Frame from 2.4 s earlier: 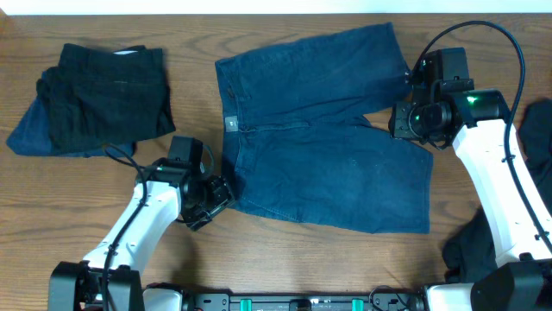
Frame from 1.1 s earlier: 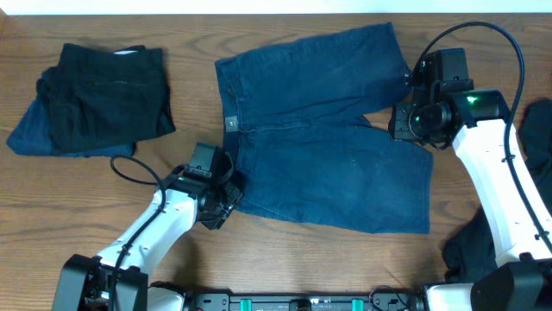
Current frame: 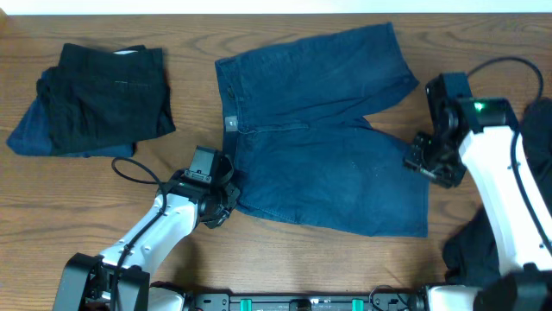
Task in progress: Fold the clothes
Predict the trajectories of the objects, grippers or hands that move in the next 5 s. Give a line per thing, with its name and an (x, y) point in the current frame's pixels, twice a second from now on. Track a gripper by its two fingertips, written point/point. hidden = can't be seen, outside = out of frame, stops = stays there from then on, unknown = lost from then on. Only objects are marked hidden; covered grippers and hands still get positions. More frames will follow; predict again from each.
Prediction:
navy blue shorts: (321, 135) (321, 135) (321, 135) (321, 135) (320, 135) (308, 139) (295, 132) (289, 125) (286, 123) (285, 119) (284, 115)
robot's left gripper: (232, 203)/(232, 202) (232, 203)/(232, 202) (232, 204)/(232, 204) (231, 205)/(232, 204) (231, 205)/(232, 204) (223, 212)/(224, 212) (206, 202)/(207, 201) (188, 158)/(188, 158) (176, 133)/(177, 133) (180, 115)/(180, 115) (161, 124)/(185, 96)
robot's right gripper: (412, 168)/(431, 178) (399, 211)/(423, 240) (398, 216)/(412, 249) (414, 219)/(418, 231) (418, 229)/(418, 229) (420, 224)/(420, 224) (442, 166)/(442, 166) (422, 90)/(422, 90) (379, 62)/(379, 62) (368, 61)/(368, 61) (351, 47)/(387, 57)

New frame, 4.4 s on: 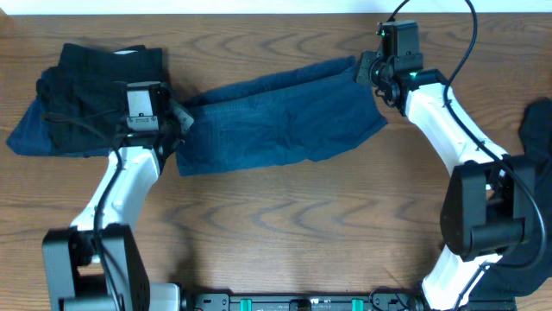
navy blue shorts: (285, 120) (284, 116) (286, 114) (298, 119) (310, 125) (326, 130) (330, 130) (330, 130) (326, 132) (322, 135) (310, 135)
robot's left gripper: (179, 118)/(179, 117) (165, 121)/(184, 99) (158, 142)/(186, 115) (180, 151)/(213, 131) (181, 164)/(215, 144) (181, 169)/(216, 150) (201, 152)/(235, 139) (217, 142)/(247, 133) (238, 138)/(252, 133) (244, 148)/(245, 148) (235, 134)/(235, 134)
robot's right gripper: (369, 63)/(369, 63) (357, 48)/(379, 55) (371, 94)/(408, 106) (366, 112)/(402, 123) (373, 130)/(373, 130) (426, 154)/(429, 155) (439, 115)/(446, 117) (415, 100)/(422, 101) (389, 102)/(399, 103) (375, 109)/(377, 109) (321, 155)/(321, 155)

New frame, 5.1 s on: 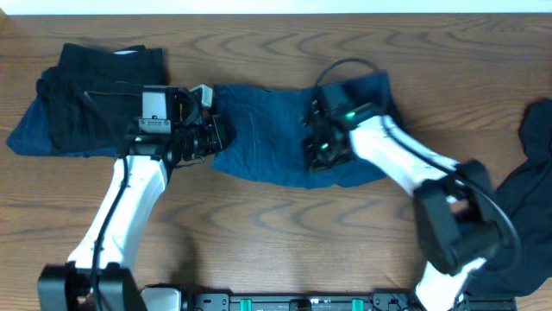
navy blue shorts: (306, 134) (289, 136) (293, 138) (299, 136) (311, 138) (316, 138) (318, 137) (321, 137) (323, 138) stops
robot's left gripper: (234, 132)/(234, 132) (229, 125)/(230, 124) (227, 127)/(228, 127) (231, 122)/(232, 121) (269, 116)/(270, 115) (292, 109)/(293, 109) (309, 123)/(310, 123) (322, 115)/(323, 114) (322, 121)/(323, 121) (321, 120)/(322, 120) (335, 131)/(335, 131)
robot's right gripper: (309, 165)/(309, 165) (273, 181)/(273, 181) (320, 133)/(320, 133) (362, 155)/(362, 155) (342, 168)/(342, 168) (335, 174)/(335, 174) (335, 174)/(335, 174) (334, 174)/(334, 174) (341, 178)/(341, 178) (387, 136)/(387, 136) (379, 142)/(379, 142)

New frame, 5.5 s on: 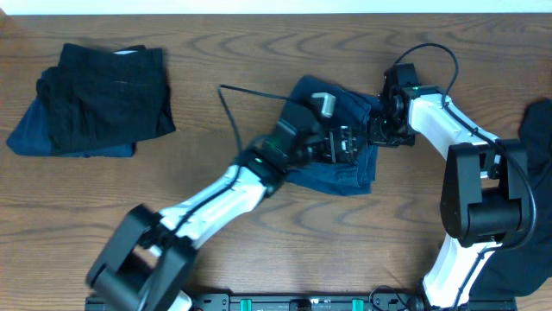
navy blue shorts: (328, 140) (328, 140) (325, 147) (319, 159) (314, 167) (314, 167) (317, 168) (321, 168) stops
robot's left gripper: (336, 134)/(368, 137) (263, 131)/(297, 129) (253, 159)/(284, 158) (257, 194)/(290, 196) (248, 186)/(287, 189) (221, 112)/(258, 107) (238, 140)/(270, 135) (236, 188)/(261, 181) (230, 179)/(265, 175) (246, 142)/(279, 146) (274, 155)/(300, 161)
robot's right gripper: (379, 143)/(379, 143) (387, 92)/(387, 92) (352, 112)/(352, 112) (369, 133)/(369, 133) (377, 127)/(377, 127) (349, 149)/(349, 149) (339, 193)/(339, 193) (360, 152)/(360, 152) (365, 144)/(365, 144) stops

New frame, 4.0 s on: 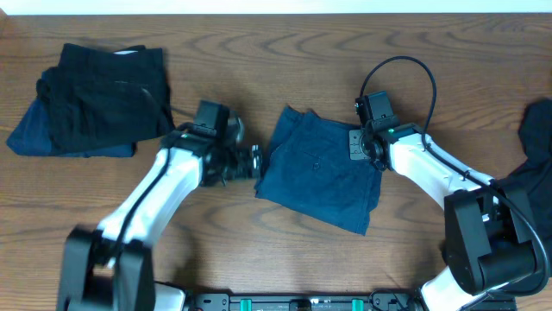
navy blue shorts: (321, 169) (322, 170) (323, 171) (312, 176) (215, 110) (134, 71) (111, 82) (107, 88) (104, 91) stops
robot's left gripper: (230, 179)/(265, 175) (246, 142)/(279, 146) (274, 155)/(300, 161) (284, 166)/(285, 166) (181, 90)/(182, 90) (82, 64)/(84, 63) (49, 86)/(61, 84) outside/(32, 84) (42, 69)/(71, 51) (56, 118)/(77, 93) (38, 84)/(65, 60)
robot's right gripper: (365, 144)/(365, 144) (365, 146)/(367, 146) (365, 147)/(367, 147) (367, 154)/(367, 154) (400, 132)/(400, 132) (402, 145)/(402, 145) (402, 145)/(402, 145) (403, 146)/(403, 146) (403, 150)/(403, 150) (404, 153)/(404, 153) (393, 149)/(413, 149)

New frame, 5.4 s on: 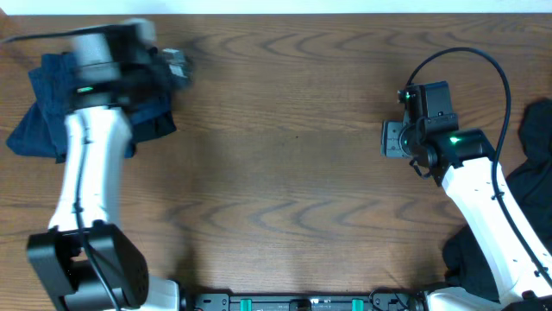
robot's left gripper: (149, 69)/(186, 61) (196, 131)/(238, 136) (161, 151)/(210, 152) (148, 157)/(201, 158) (148, 158)/(201, 159) (148, 158)/(201, 159) (148, 158)/(201, 159) (148, 158)/(201, 159) (148, 158)/(201, 159) (148, 158)/(201, 159) (147, 164)/(199, 165)
robot's right gripper: (386, 135)/(415, 136) (370, 107)/(414, 106) (391, 112)/(441, 115) (393, 158)/(442, 160) (395, 190)/(443, 191) (408, 188)/(456, 194) (425, 186)/(473, 197) (415, 171)/(462, 174) (410, 173)/(458, 172) stops

